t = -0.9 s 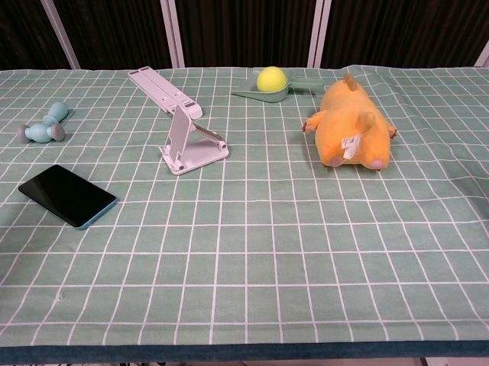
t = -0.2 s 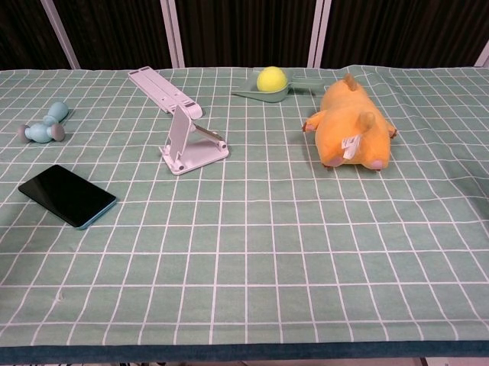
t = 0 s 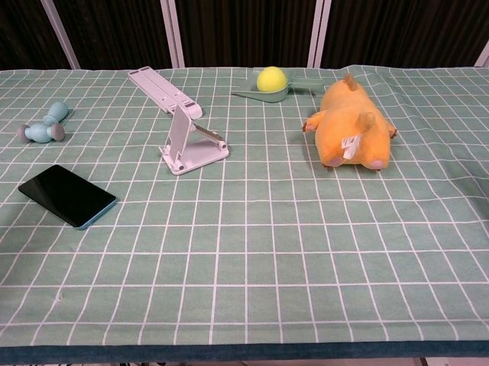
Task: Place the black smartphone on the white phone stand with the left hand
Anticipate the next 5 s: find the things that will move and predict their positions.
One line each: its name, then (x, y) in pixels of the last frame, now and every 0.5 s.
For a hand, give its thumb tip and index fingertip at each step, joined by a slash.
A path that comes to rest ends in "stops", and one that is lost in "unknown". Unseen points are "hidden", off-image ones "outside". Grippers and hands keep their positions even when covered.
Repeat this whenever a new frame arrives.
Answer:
black smartphone: (67, 196) (67, 196) (67, 196) (67, 196) (67, 197) (65, 199) (65, 199) (69, 173) (94, 122) (136, 96) (162, 97)
left robot hand: outside outside (0, 179)/(45, 140) (11, 201)/(74, 159) (22, 215)/(93, 176) (32, 218)/(93, 184) (38, 217)/(91, 186) (50, 195)/(88, 160) (89, 148)/(101, 107) (143, 119)/(135, 90) (171, 116)/(158, 90)

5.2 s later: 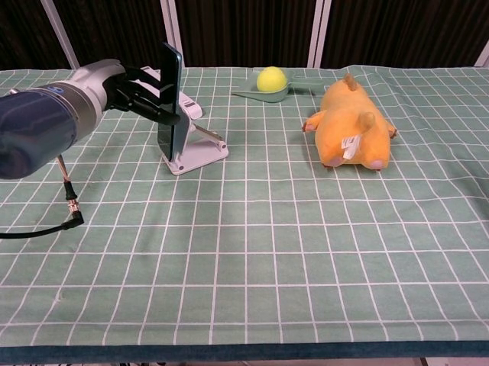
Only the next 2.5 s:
black smartphone: (170, 102) (174, 110) stops
left robot hand: (179, 120)/(166, 90) (183, 127)/(170, 96) (184, 131)/(172, 100) (180, 129)/(164, 96) (172, 122)/(152, 88) (102, 104)/(88, 53)

